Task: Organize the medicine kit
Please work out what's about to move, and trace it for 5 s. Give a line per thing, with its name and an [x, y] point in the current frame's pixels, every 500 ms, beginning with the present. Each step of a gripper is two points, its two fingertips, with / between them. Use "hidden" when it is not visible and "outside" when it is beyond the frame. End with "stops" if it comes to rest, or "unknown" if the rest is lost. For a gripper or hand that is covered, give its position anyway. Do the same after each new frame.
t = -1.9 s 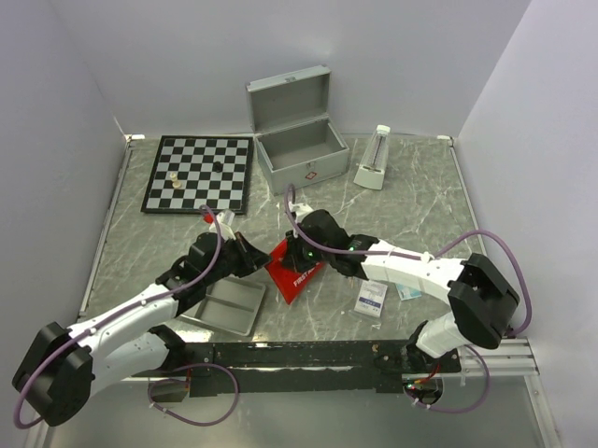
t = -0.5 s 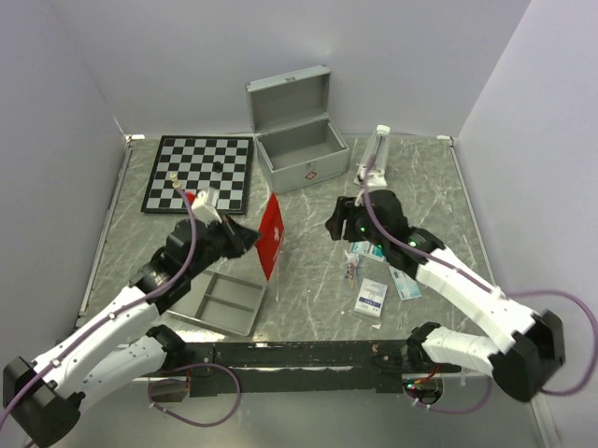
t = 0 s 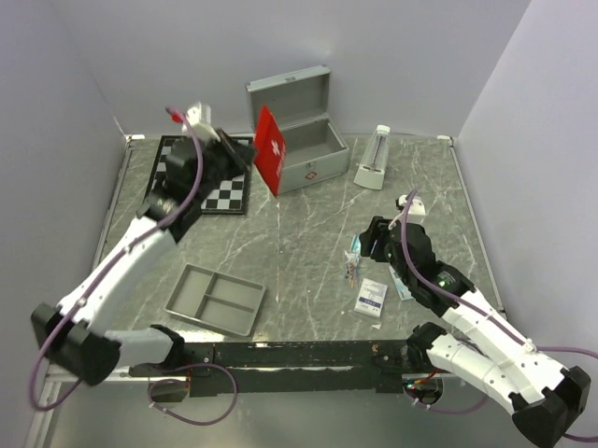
red first aid pouch: [269, 150] [271, 123] [295, 135] [302, 139] [299, 141] [300, 141] [299, 146] [298, 160] [299, 161] [296, 169] [287, 193]
grey metal medicine case: [297, 133] [297, 133] [297, 133] [297, 133] [297, 133] [297, 133] [297, 134] [296, 134] [296, 134] [293, 143] [283, 165]
robot's left gripper: [255, 149]/[255, 148] [271, 126]/[271, 126] [287, 123]/[287, 122] [273, 135]/[288, 128] [267, 129]/[284, 123] [303, 152]/[308, 151] [282, 156]/[291, 154] [293, 136]/[313, 137] [297, 157]/[318, 161] [299, 167]/[313, 171] [300, 197]/[308, 201]

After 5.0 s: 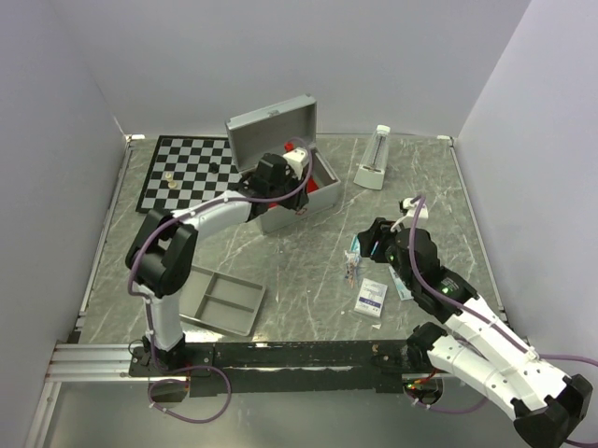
grey divided tray: [217, 300] [217, 300] [217, 300] [217, 300] [217, 300] [219, 302] [239, 292] [261, 278] stops
robot's left gripper: [300, 197]/[308, 201] [294, 212]/[304, 217] [293, 218]/[308, 228] [202, 224]/[222, 214] [170, 240]/[184, 226] [169, 241]/[184, 227] [175, 239]/[191, 227] [195, 238]/[214, 228] [209, 244]/[228, 236] [225, 247]/[242, 240] [238, 246]/[254, 239]
robot's right gripper: [359, 234]/[376, 235] [357, 236]/[374, 237] [353, 237]/[371, 236] [296, 284]/[312, 275] [260, 278]/[276, 272] [261, 291]/[270, 287] [292, 275]/[295, 274] [301, 258]/[303, 257] [310, 255]/[325, 246] [362, 270]/[385, 275] [366, 290]/[390, 299]

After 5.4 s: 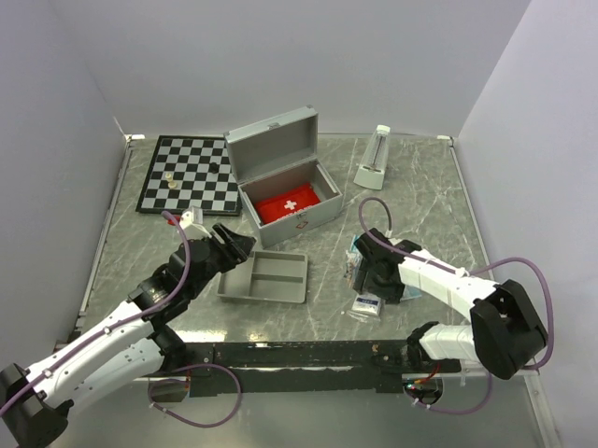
white gauze packet: [368, 301] [359, 293] [324, 275] [252, 265] [236, 266] [225, 266] [229, 271] [231, 272] [232, 271] [234, 270] [237, 263]
robot's left gripper: [238, 245]/[253, 238] [236, 247]/[251, 239] [220, 245]/[236, 237] [190, 251]/[203, 239] [183, 253]/[197, 241] [183, 254]/[196, 242] [195, 254]/[210, 243] [196, 257]/[213, 242] [214, 262]/[229, 251] [220, 259]/[222, 258] [222, 242]/[222, 242]
robot's right gripper: [361, 293]/[385, 301] [366, 294]/[377, 298] [311, 269]/[314, 269] [242, 260]/[244, 260] [233, 262]/[236, 262] [228, 261]/[245, 262] [244, 267]/[258, 264] [276, 275]/[288, 271] [289, 284]/[301, 280] stops

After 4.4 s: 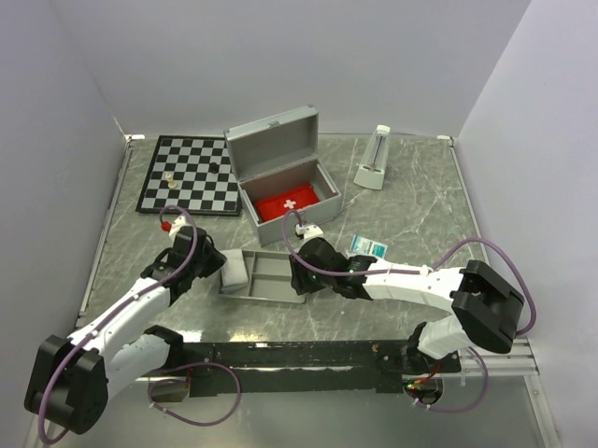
robot's left gripper: [220, 260]/[223, 257] [217, 245]/[217, 245] [217, 243]/[217, 243] [225, 260]/[225, 260] [233, 259]/[258, 254] [229, 255]/[239, 251] [252, 262]/[252, 262] [243, 269]/[243, 269] [235, 250]/[240, 247] [229, 256]/[234, 253] [230, 255]/[234, 252]
robot's right gripper: [292, 284]/[304, 279] [292, 282]/[303, 278] [298, 282]/[309, 278] [304, 282]/[314, 278] [308, 283]/[319, 279] [308, 283]/[319, 279] [308, 284]/[319, 281] [310, 285]/[321, 282] [342, 267]/[361, 267] [351, 280]/[360, 280] [340, 262]/[340, 262]

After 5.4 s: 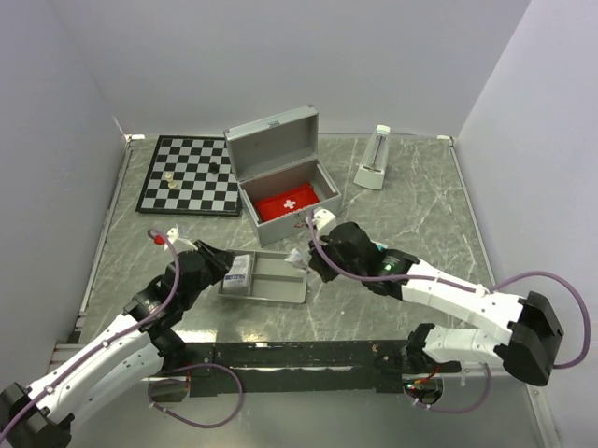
clear bag of cotton swabs: [301, 261] [291, 264] [281, 267] [281, 267] [278, 266] [277, 266] [280, 266] [283, 266] stops
teal and white sachet: [368, 248] hidden hidden [368, 248] hidden hidden hidden [363, 250] [345, 259] stops
robot's left gripper: [229, 256]/[233, 253] [228, 258]/[232, 255] [229, 258]/[233, 255] [232, 262]/[236, 259] [233, 262]/[237, 259] [231, 264]/[235, 261] [213, 279]/[217, 275] [221, 277]/[224, 274] [223, 275]/[226, 271] stops
robot's right gripper: [309, 264]/[309, 264] [283, 263]/[283, 263] [286, 262]/[298, 247] [307, 273]/[307, 273] [300, 266]/[300, 266] [303, 252]/[311, 249] [363, 248]/[376, 251] [364, 246]/[375, 250] [338, 259]/[352, 262] [334, 253]/[354, 250] [335, 265]/[353, 261]

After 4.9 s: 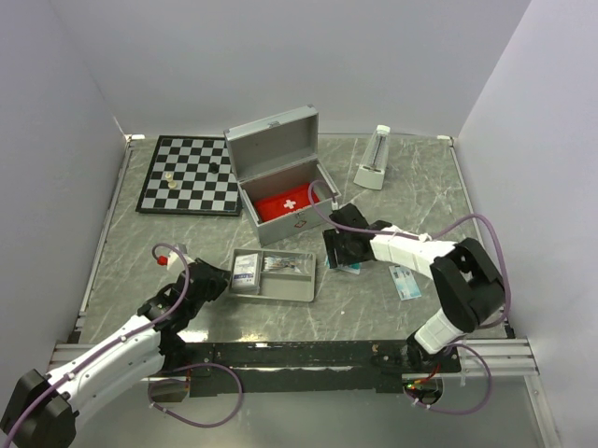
teal and white sachet: [345, 261] [343, 259] [324, 270] [299, 285] [294, 288] [290, 289] stops
robot's left gripper: [226, 275]/[229, 272] [226, 276]/[229, 273] [226, 275]/[229, 272] [221, 277]/[224, 274] [218, 280]/[221, 276] [220, 280]/[222, 276] [239, 268]/[241, 266] [252, 274]/[252, 274] [249, 270]/[249, 270] [243, 252]/[244, 251] [240, 255]/[242, 254]
robot's right gripper: [332, 264]/[352, 260] [341, 263]/[347, 262] [330, 261]/[335, 260] [301, 289]/[305, 288] [283, 288]/[295, 284] [285, 287]/[287, 287] [287, 297]/[287, 297] [287, 296]/[287, 296] [288, 289]/[293, 287] [346, 248]/[363, 252] [389, 265]/[405, 275]

